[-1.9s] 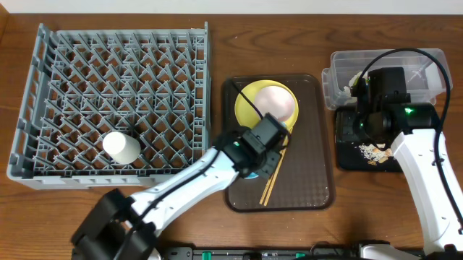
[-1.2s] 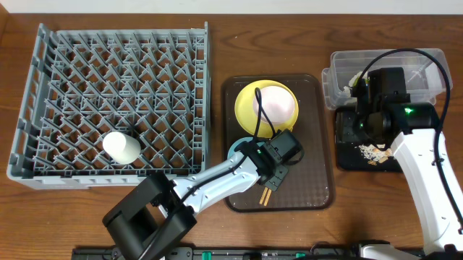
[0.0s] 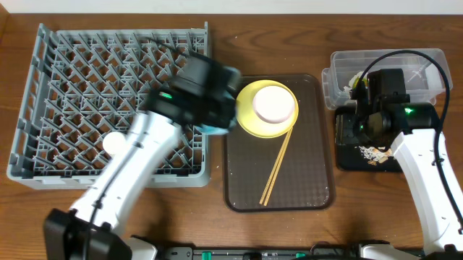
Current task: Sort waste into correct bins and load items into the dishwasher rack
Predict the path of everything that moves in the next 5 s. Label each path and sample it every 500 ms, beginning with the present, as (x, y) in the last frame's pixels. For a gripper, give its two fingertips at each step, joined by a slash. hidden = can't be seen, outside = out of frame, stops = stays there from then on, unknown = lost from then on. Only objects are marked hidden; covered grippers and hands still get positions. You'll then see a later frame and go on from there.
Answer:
light blue bowl: (214, 113) (170, 86) (148, 65) (158, 45) (170, 42) (173, 51) (172, 54) (163, 60) (163, 66) (164, 71) (164, 71)
left gripper: (218, 108)/(223, 113) (171, 79)/(171, 83) (147, 58)/(145, 62) (158, 37)/(157, 41) (169, 32)/(168, 36) (172, 38)/(170, 42) (168, 42)/(164, 49) (147, 42)/(140, 64) (140, 47)/(130, 72) (148, 56)/(137, 80) (216, 77)/(220, 95)

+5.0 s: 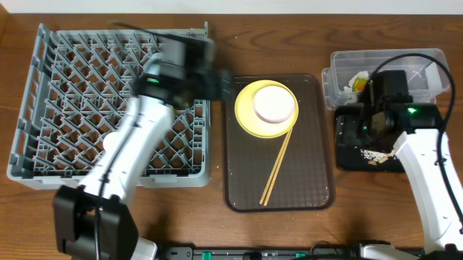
pale pink bowl: (273, 105) hidden (273, 105) (239, 99) (204, 93) (179, 91) (168, 96) (165, 97) (169, 101) (170, 105) (166, 112)
left gripper: (216, 77)/(220, 95) (257, 103)/(271, 118) (273, 116)/(284, 125) (244, 102)/(250, 110) (214, 89)/(215, 95) (189, 82)/(186, 87) (169, 83)/(167, 87) (161, 81)/(159, 85) (167, 83)/(164, 87) (168, 86)/(165, 90) (156, 86)/(150, 106)
right gripper: (354, 115)/(354, 138) (367, 120)/(363, 142) (372, 121)/(366, 143) stops

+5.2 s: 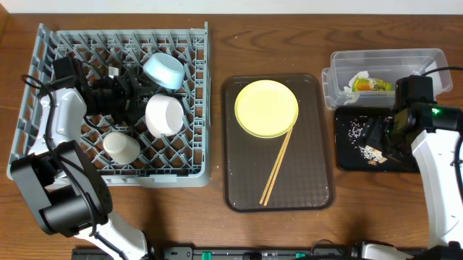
yellow plate: (266, 109) (266, 109) (266, 109) (266, 109) (265, 109) (261, 107) (256, 105) stops
wooden chopstick: (275, 166) (275, 166) (275, 166) (275, 166) (274, 166) (268, 164) (261, 163) (242, 146) (214, 118) (197, 105) (200, 118)
left gripper: (148, 87)/(140, 116) (137, 72)/(123, 101) (189, 88)/(194, 109) (240, 133)/(262, 142) (259, 158)/(279, 168) (259, 158)/(273, 165) (259, 159)/(267, 163) (242, 144)/(247, 146) (213, 118)/(217, 120) (194, 104)/(200, 106) (203, 111)/(218, 116)

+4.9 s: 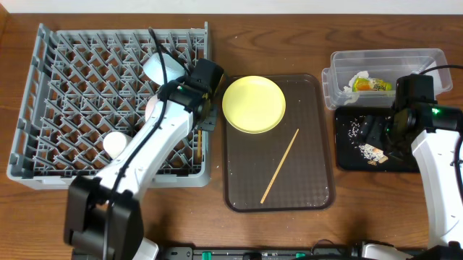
wooden chopstick: (280, 166) (280, 166) (280, 166) (280, 169) (263, 140) (224, 100) (199, 100) (194, 110) stops
left gripper: (192, 106)/(208, 109) (244, 132)/(261, 142) (266, 154)/(282, 165) (278, 165)/(286, 172) (260, 141)/(264, 144) (219, 103)/(224, 105) (197, 97)/(206, 99) (207, 98)/(226, 104) (256, 114)/(273, 126) (261, 117)/(272, 126) (265, 121)/(272, 126)

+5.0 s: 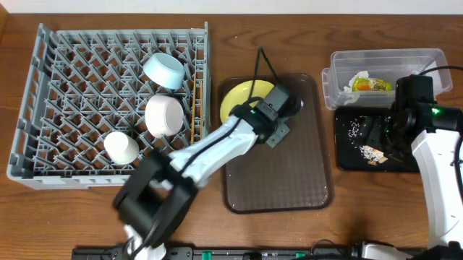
yellow plate: (251, 108) (223, 91) (200, 79) (200, 84) (200, 89) stops
left gripper: (265, 121)/(272, 126) (237, 93)/(238, 98) (213, 71)/(210, 75) (208, 70)/(205, 75) (203, 70)/(200, 74) (176, 84)/(183, 88) (134, 107)/(157, 111) (90, 137)/(136, 138) (63, 166)/(131, 161) (61, 172)/(131, 165) (61, 172)/(131, 165)
right gripper: (370, 119)/(364, 142) (369, 119)/(363, 142) (369, 119)/(363, 141) (368, 118)/(362, 140) (367, 117)/(361, 139) (363, 118)/(365, 136) (356, 121)/(371, 130) (351, 129)/(386, 130) (352, 149)/(407, 145) (351, 156)/(409, 151) (352, 154)/(407, 149)

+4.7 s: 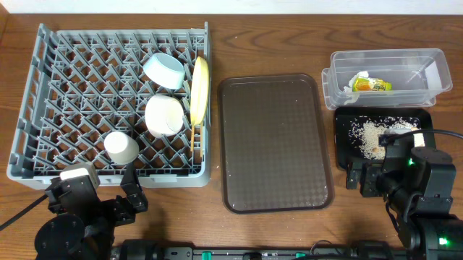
left gripper: (61, 172)/(131, 165) (61, 172)/(131, 165) (61, 172)/(131, 165) (61, 172)/(131, 165) (61, 172)/(131, 165) (61, 172)/(131, 165) (70, 171)/(135, 165) (101, 162)/(148, 157) (108, 157)/(153, 153) (115, 152)/(157, 149) (119, 149)/(160, 147)
right gripper: (351, 157)/(409, 152) (352, 151)/(406, 147) (353, 146)/(402, 143) (350, 144)/(396, 143) (348, 147)/(393, 147) stops

